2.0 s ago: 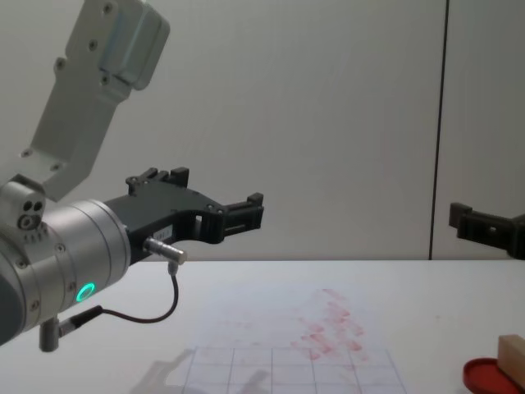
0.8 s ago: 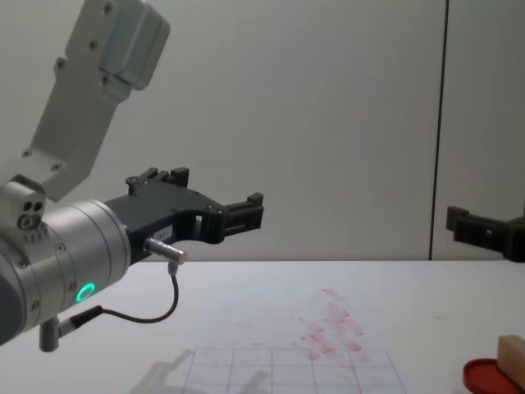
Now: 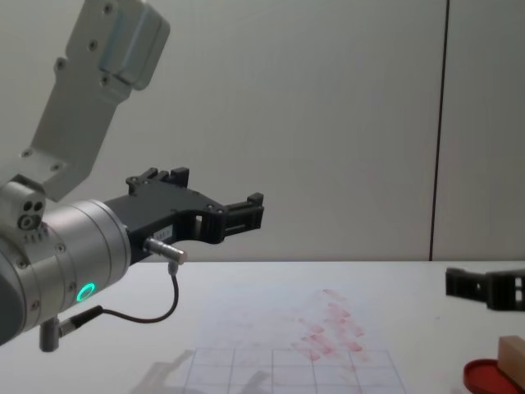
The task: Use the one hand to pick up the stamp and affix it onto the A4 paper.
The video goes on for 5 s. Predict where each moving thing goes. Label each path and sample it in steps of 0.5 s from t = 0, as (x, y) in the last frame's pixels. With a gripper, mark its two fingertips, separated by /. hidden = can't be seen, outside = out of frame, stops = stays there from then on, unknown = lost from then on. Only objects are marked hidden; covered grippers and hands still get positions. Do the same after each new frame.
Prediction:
wooden block stamp: (517, 361) (517, 361) (517, 361) (516, 355) (513, 344) (508, 342) (506, 362) (503, 370) (500, 369) (493, 360) (436, 290)
round red ink pad: (500, 379) (500, 379) (500, 379) (500, 379) (500, 379) (500, 379) (500, 379) (497, 381) (494, 380) (486, 374) (485, 375)
right gripper: (451, 282)/(523, 259) (459, 315)/(523, 291) (471, 340)/(523, 319) (485, 343)/(523, 331) (496, 335)/(519, 328) (495, 332)/(513, 326) (493, 352)/(510, 347) (490, 361)/(508, 356) (487, 360)/(505, 354) (481, 350)/(498, 344) (426, 281)/(443, 276)

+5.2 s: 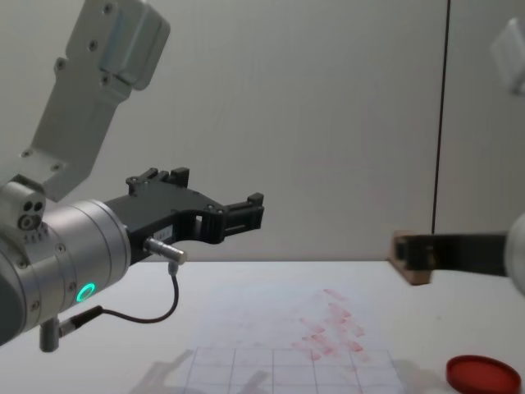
wooden block stamp: (410, 258) (355, 315) (337, 363) (336, 377) (336, 377) (336, 364) (349, 308) (379, 271) (429, 288) (476, 322) (498, 349)
right gripper: (400, 250)/(418, 245) (345, 306)/(362, 300) (326, 355)/(344, 349) (323, 371)/(342, 365) (322, 379)/(341, 372) (321, 370)/(341, 362) (333, 315)/(353, 308) (363, 278)/(382, 272) (413, 295)/(432, 288) (460, 328)/(480, 321) (478, 349)/(505, 341)

